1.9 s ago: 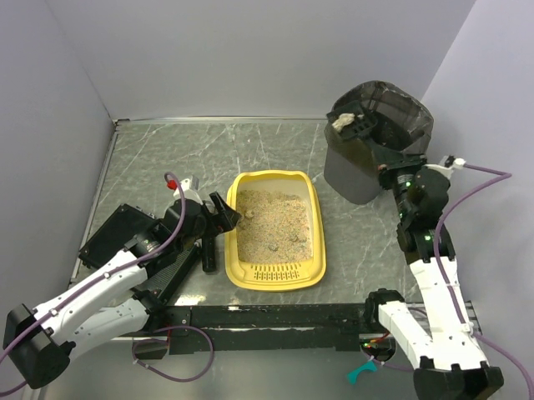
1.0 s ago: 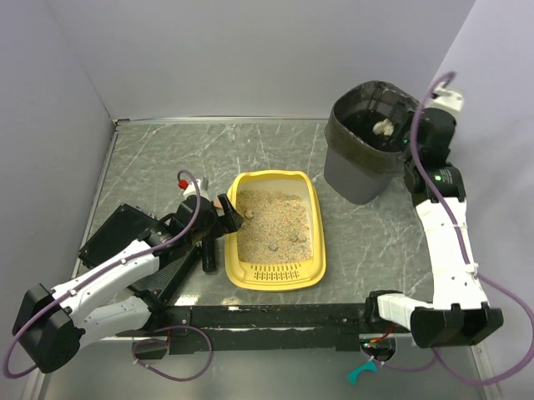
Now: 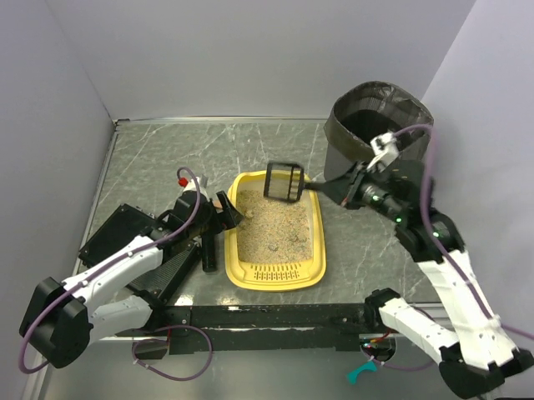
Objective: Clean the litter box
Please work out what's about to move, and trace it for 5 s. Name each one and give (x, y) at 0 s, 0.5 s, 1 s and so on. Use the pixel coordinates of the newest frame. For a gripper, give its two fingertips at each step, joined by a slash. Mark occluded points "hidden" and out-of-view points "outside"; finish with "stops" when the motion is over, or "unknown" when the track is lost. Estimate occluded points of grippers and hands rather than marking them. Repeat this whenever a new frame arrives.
black slotted scoop: (296, 183) (294, 227) (277, 218) (269, 214) (269, 212) (268, 210) (280, 215) (288, 208) (293, 202) (295, 205) (296, 206)
beige litter clump: (249, 214) (249, 214) (249, 212) (247, 206) (248, 202) (248, 200) (262, 207) (271, 199) (276, 192) (280, 196) (282, 197)
robot's right gripper: (322, 183)/(325, 184) (308, 223)/(311, 225) (289, 215)/(292, 217) (275, 216)/(277, 218) (276, 213)/(278, 215) (278, 214)/(280, 216) (293, 221)/(295, 223) (308, 221)/(308, 222) (314, 221)/(315, 223) (320, 221)/(320, 223) (319, 222)/(320, 224)

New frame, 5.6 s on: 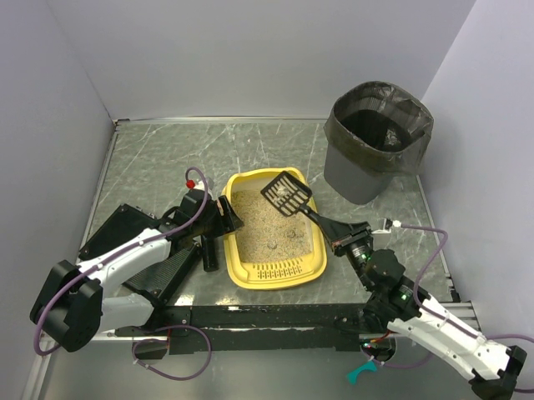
yellow litter box: (275, 228) (275, 228) (278, 227) (283, 223) stops
black slotted scoop: (295, 202) (295, 203) (292, 206) (304, 205) (306, 208) (317, 199) (352, 157) (399, 108) (398, 112) (414, 97) (335, 160)
beige litter clump: (281, 192) (277, 197) (272, 203) (283, 202) (286, 206) (296, 196) (333, 152) (385, 104) (388, 112) hidden hidden
robot's left gripper: (227, 229)/(243, 224) (227, 229)/(244, 223) (232, 225)/(248, 220) (243, 212)/(258, 213) (259, 179)/(273, 193) (227, 157)/(252, 164) (212, 209)/(236, 206) (212, 207)/(235, 204) (222, 209)/(245, 210) (233, 213)/(254, 218) (236, 215)/(254, 219)
robot's right gripper: (319, 218)/(319, 220) (312, 221)/(313, 223) (314, 219)/(315, 221) (326, 218)/(327, 220) (326, 220)/(327, 222) (332, 219)/(333, 222) (373, 172)/(374, 174) (399, 119)/(402, 123) (401, 117)/(406, 118) (430, 109)/(435, 111) (352, 156)/(355, 157)

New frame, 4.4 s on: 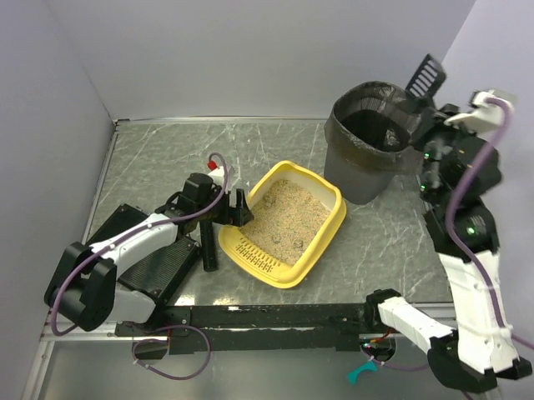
yellow litter box: (282, 224) (285, 225) (290, 230) (291, 232) (291, 233) (291, 232) (291, 227) (293, 226) (293, 225) (291, 227) (282, 226)
black slotted scoop: (424, 90) (344, 153) (299, 216) (302, 220) (295, 215) (293, 216) (292, 210) (295, 207) (297, 203) (294, 203) (297, 208)
beige litter clump: (269, 199) (271, 200) (271, 207) (271, 208) (271, 208) (272, 205) hidden hidden hidden hidden (283, 199)
robot's left gripper: (232, 212)/(253, 216) (235, 214)/(254, 219) (240, 225)/(257, 229) (236, 232)/(259, 235) (244, 228)/(263, 232) (245, 228)/(255, 231) (241, 219)/(251, 222) (245, 212)/(255, 217) (243, 210)/(253, 214) (242, 219)/(252, 222) (231, 225)/(241, 227)
robot's right gripper: (425, 109)/(431, 111) (362, 143)/(365, 144) (314, 213)/(318, 214) (313, 214)/(316, 216) (306, 213)/(309, 216) (307, 215)/(309, 218) (306, 210)/(308, 212) (316, 213)/(317, 216) (314, 207)/(316, 209) (314, 206)/(316, 208) (324, 214)/(325, 216)

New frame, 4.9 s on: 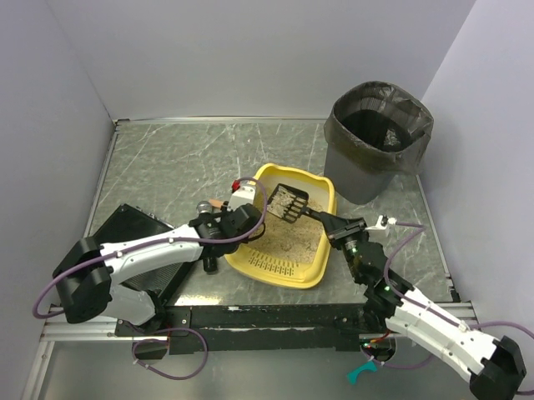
black slotted scoop: (297, 208) (298, 213) (299, 213) (298, 212) (299, 210) (303, 205) (316, 192) (321, 184) (356, 157) (407, 124) (406, 131)
beige litter clump: (283, 198) (285, 207) (285, 206) (283, 205) (287, 195) (290, 189) (300, 178) (301, 175) (338, 146) (390, 113) (376, 136)
small beige litter clump: hidden (281, 217) (281, 215) (280, 215) (283, 213) (285, 209) (297, 195) (303, 186) (338, 156) (389, 123) (387, 139)
robot's left gripper: (233, 224)/(243, 226) (226, 224)/(247, 226) (222, 217)/(252, 217) (213, 212)/(242, 209) (212, 215)/(240, 212) (214, 214)/(242, 210) (226, 214)/(254, 213) (233, 216)/(260, 215) (234, 214)/(261, 213) (230, 215)/(257, 213) (232, 213)/(249, 213)
robot's right gripper: (322, 212)/(323, 214) (325, 218)/(326, 220) (327, 215)/(328, 216) (326, 216)/(328, 219) (329, 216)/(330, 218) (330, 212)/(331, 214) (346, 196)/(347, 198) (347, 191)/(348, 193) (377, 159)/(377, 162) (433, 130)/(434, 133) (423, 128)/(427, 130)

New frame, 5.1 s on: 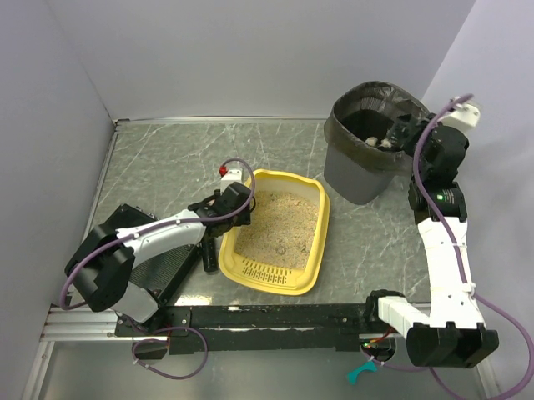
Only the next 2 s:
black slotted scoop: (404, 133) (394, 137) hidden hidden hidden
robot's left gripper: (232, 213)/(247, 213) (228, 223)/(237, 222) (230, 236)/(262, 232) (218, 197)/(247, 191) (177, 208)/(201, 193)
robot's right gripper: (418, 127)/(422, 130) (413, 119)/(420, 121) (416, 117)/(419, 118) (383, 123)/(391, 123) (307, 215)/(329, 206)

